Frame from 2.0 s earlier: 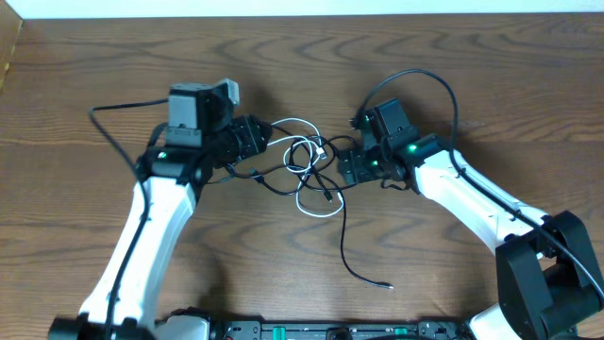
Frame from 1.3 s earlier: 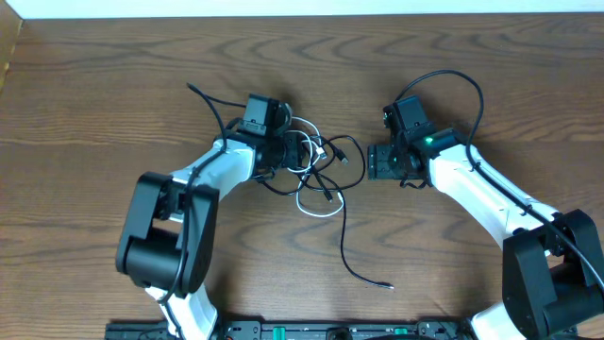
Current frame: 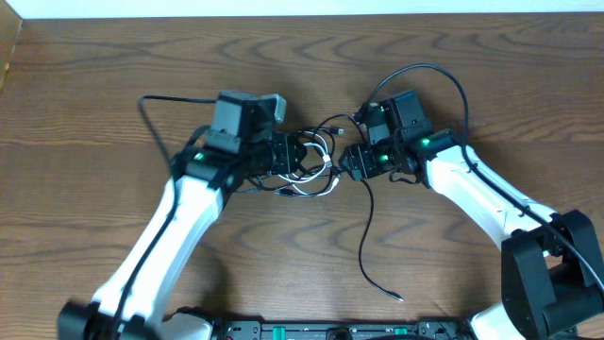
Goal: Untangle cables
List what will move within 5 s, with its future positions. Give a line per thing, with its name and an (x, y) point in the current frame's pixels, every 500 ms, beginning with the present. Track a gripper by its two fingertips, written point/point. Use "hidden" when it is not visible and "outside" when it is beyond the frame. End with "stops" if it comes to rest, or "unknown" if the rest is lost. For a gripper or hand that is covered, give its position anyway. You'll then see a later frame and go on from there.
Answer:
white cable: (311, 166) (311, 166) (318, 167) (316, 166) (310, 166) (309, 163) (327, 154) (372, 159) stops
long black cable: (340, 200) (340, 200) (342, 202) (342, 202) (340, 201) (340, 200) (351, 195) (385, 196) stops
short black cable: (323, 156) (323, 156) (327, 161) (325, 161) (322, 159) (332, 151) (373, 137) (429, 178) (411, 161) (409, 158) (407, 155)
robot's left gripper: (291, 149)/(305, 149) (290, 165)/(303, 162) (302, 155)/(303, 155) (290, 134)/(292, 134) (265, 168)/(281, 167) (239, 167)/(256, 166) (252, 162)/(269, 160) stops
robot's right gripper: (339, 162)/(365, 154) (347, 161)/(375, 153) (348, 162)/(376, 155) (337, 161)/(364, 152) (317, 177)/(339, 166) (340, 150)/(340, 150) (451, 85)/(451, 85) (512, 127)/(548, 143) (402, 156)/(432, 158) (406, 171)/(435, 179) (402, 168)/(426, 175)

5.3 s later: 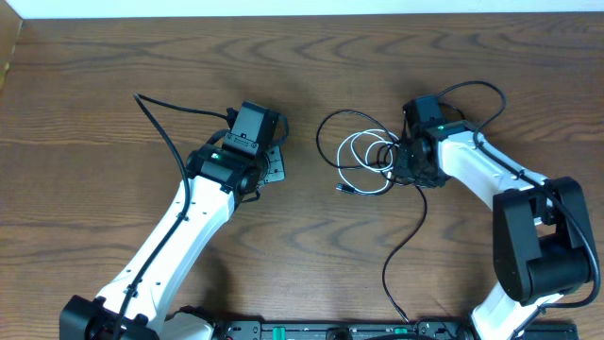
white cable: (369, 159) (364, 159) (351, 162) stops
long black cable: (384, 195) (378, 195) (368, 198) stops
short black cable: (406, 153) (400, 151) (380, 156) stops
robot's left gripper: (255, 163)/(271, 161) (255, 164)/(271, 161) (256, 164)/(275, 161) (270, 158)/(292, 155) (277, 151)/(308, 146) (293, 129)/(324, 135) (310, 126)/(340, 113) (329, 131)/(346, 105) (321, 117)/(334, 91) (305, 126)/(321, 112) (319, 151)/(338, 149)
robot's right gripper: (403, 172)/(416, 176) (396, 171)/(396, 171) (369, 101)/(369, 101) (379, 114)/(379, 114) (369, 119)/(391, 112) (371, 127)/(395, 121) (371, 128)/(395, 121) (373, 134)/(396, 128) (373, 135)/(396, 129) (386, 140)/(412, 135) (385, 142)/(411, 139)

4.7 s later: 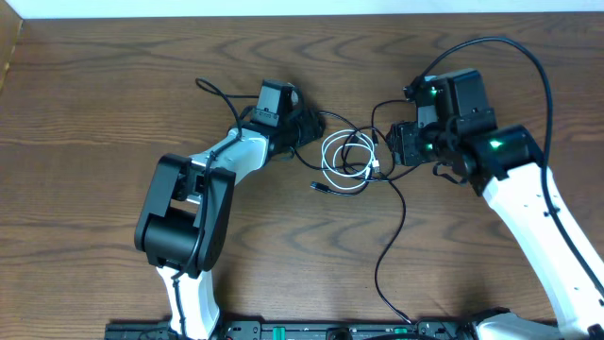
white cable: (348, 158) (351, 163) (354, 168) (323, 177) (315, 177) (322, 178) (332, 179) (337, 181) (333, 185) (332, 182) (332, 180)
long black cable: (365, 195) (367, 198) (370, 201) (345, 227) (344, 227) (357, 214) (373, 198) (380, 191) (374, 196) stops
short black cable: (379, 154) (382, 156) (385, 158) (357, 172) (350, 178) (356, 168) (365, 155) (363, 148) (347, 151) stops
robot's left gripper: (305, 136)/(324, 128) (334, 160)/(350, 161) (328, 171)/(329, 171) (323, 126)/(325, 127) (298, 129)/(300, 129) (251, 95)/(252, 95) (170, 96)/(171, 95) (253, 122)/(262, 119) (320, 134)/(338, 137) (320, 115)/(338, 122) (322, 117)/(340, 125)
robot's right gripper: (388, 139)/(414, 134) (385, 142)/(411, 139) (387, 142)/(416, 138) (368, 143)/(396, 139) (323, 182)/(345, 175) (394, 169)/(395, 169) (433, 141)/(433, 141) (357, 142)/(357, 142) (351, 142)/(351, 142) (346, 143)/(346, 143) (343, 136)/(343, 136)

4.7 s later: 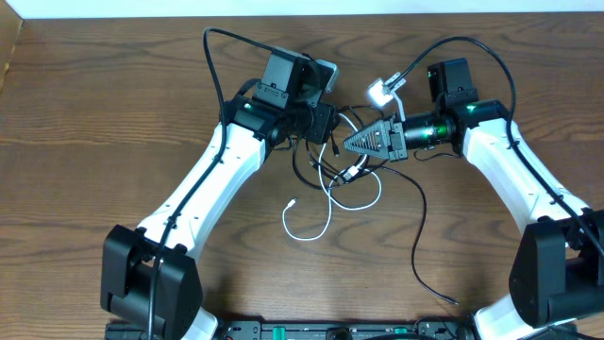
white cable: (332, 181) (332, 179) (332, 177) (318, 161) (294, 122) (293, 96) (306, 87) (322, 75) (345, 51) (348, 50) (355, 85)
long black cable: (374, 196) (374, 196) (374, 196) (374, 195) (375, 194) (381, 193) (396, 191) (411, 188) (427, 183) stops
short black cable: (347, 149) (348, 148) (349, 146) (348, 145) (347, 145) (355, 143) (373, 133) (395, 123) (429, 119) stops
robot's left gripper: (320, 112)/(338, 120) (328, 108)/(345, 118) (328, 115)/(330, 115) (298, 100)/(299, 100) (256, 27)/(258, 27) (282, 17)/(283, 17) (280, 41)/(282, 41) (224, 110)/(226, 109) (228, 111)/(230, 111) (239, 106)/(241, 106) (265, 101)/(268, 100)
robot's right gripper: (345, 144)/(345, 144) (342, 124)/(342, 124) (344, 120)/(344, 120) (399, 158)/(399, 158) (357, 148)/(378, 143) (301, 135)/(321, 110) (326, 103)/(326, 103) (433, 7)/(433, 7) outside outside (427, 38)/(427, 38)

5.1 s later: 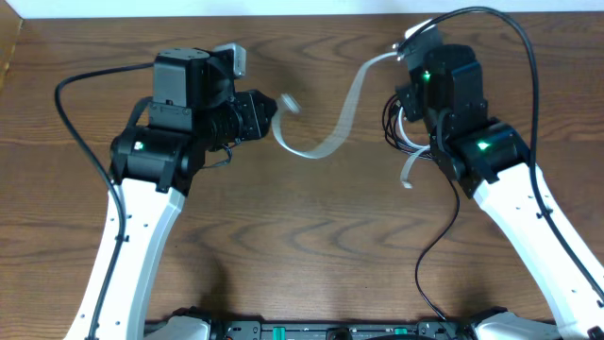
white cable: (359, 118) (458, 80) (590, 137) (576, 205) stops
long black cable: (427, 183) (427, 183) (427, 183) (427, 183) (427, 183) (427, 183) (405, 194) (384, 204) (364, 209) stops
short black cable: (429, 124) (429, 124) (429, 124) (429, 124) (429, 124) (429, 124) (397, 138) (365, 153) (341, 161) stops
robot's left gripper: (262, 106)/(274, 104) (260, 129)/(281, 125) (260, 130)/(281, 126) (259, 130)/(281, 126) (240, 130)/(263, 126) (239, 135)/(261, 131) (238, 139)/(261, 134) (238, 139)/(261, 134) (238, 139)/(261, 134) (238, 140)/(261, 135) (254, 140)/(279, 137)
robot's right gripper: (423, 64)/(423, 64) (543, 6)/(543, 6) outside outside (481, 115)/(508, 121) (395, 121)/(420, 108) (384, 148)/(398, 142) (340, 171)/(340, 171) (306, 184)/(306, 184) (359, 147)/(375, 142) (388, 214)/(409, 212)

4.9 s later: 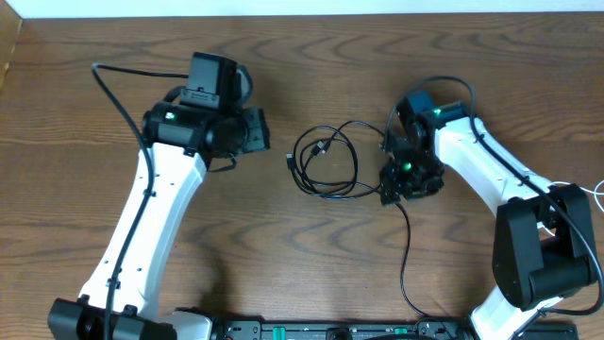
long black cable: (361, 210) (362, 204) (362, 169) (374, 100) (406, 87) (419, 78) (420, 77) (422, 77) (427, 76) (385, 88) (325, 110)
short black cable: (336, 161) (336, 158) (333, 144) (334, 119) (352, 122) (354, 125) (354, 125) (355, 124) (356, 122) (329, 140) (294, 166)
robot's left gripper: (242, 137)/(267, 133) (279, 154)/(303, 154) (305, 157)/(328, 159) (305, 157)/(328, 159) (305, 154)/(330, 156) (322, 148)/(349, 155) (333, 133)/(358, 150) (358, 118)/(382, 140) (370, 133)/(371, 134) (315, 47)/(317, 48) (310, 44)/(312, 44)
robot's right gripper: (383, 201)/(404, 198) (397, 230)/(397, 230) (397, 174)/(397, 174) (416, 61)/(416, 61) (476, 37)/(476, 37) (496, 29)/(496, 29) (494, 25)/(494, 25) (494, 26)/(494, 26) (502, 31)/(502, 31) (469, 60)/(469, 60) (340, 112)/(340, 112)

